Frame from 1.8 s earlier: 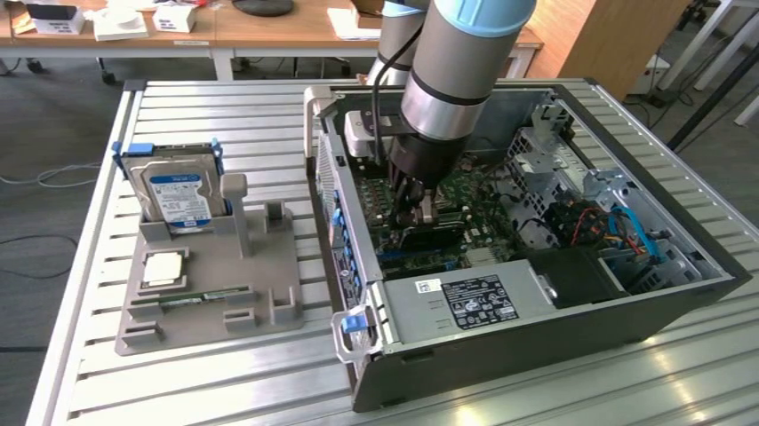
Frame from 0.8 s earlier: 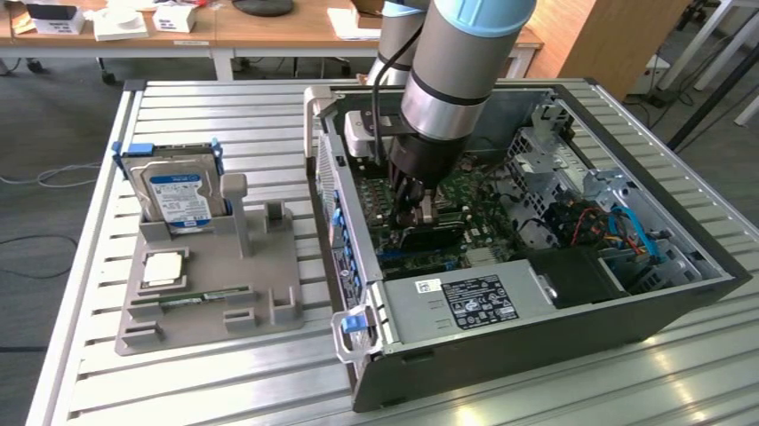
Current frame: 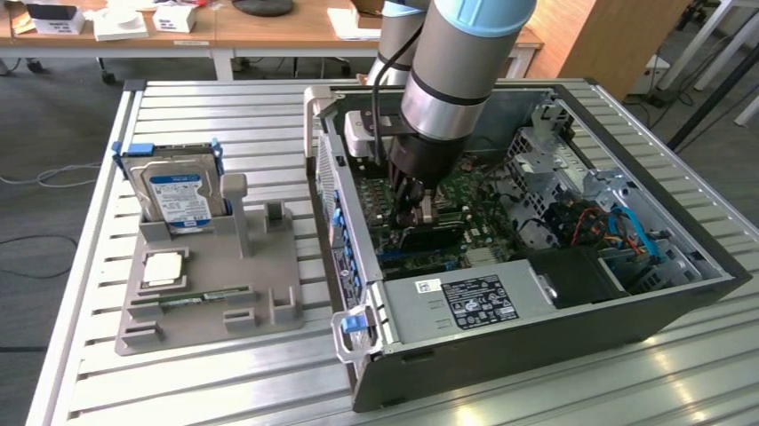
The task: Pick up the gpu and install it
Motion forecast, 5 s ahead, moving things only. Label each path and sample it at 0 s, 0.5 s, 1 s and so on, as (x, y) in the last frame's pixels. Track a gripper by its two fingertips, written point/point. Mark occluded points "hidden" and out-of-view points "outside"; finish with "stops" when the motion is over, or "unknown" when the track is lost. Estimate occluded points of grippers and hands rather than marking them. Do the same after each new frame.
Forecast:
gripper: (396, 226)/(396, 227) (396, 223)/(397, 223) (398, 218)/(398, 218) (399, 212)/(399, 212) (401, 206)/(401, 206) (401, 204)/(401, 205) (402, 204)/(403, 205) (409, 204)/(409, 204) (416, 203)/(416, 203) (422, 202)/(422, 202) (427, 202)/(427, 202)

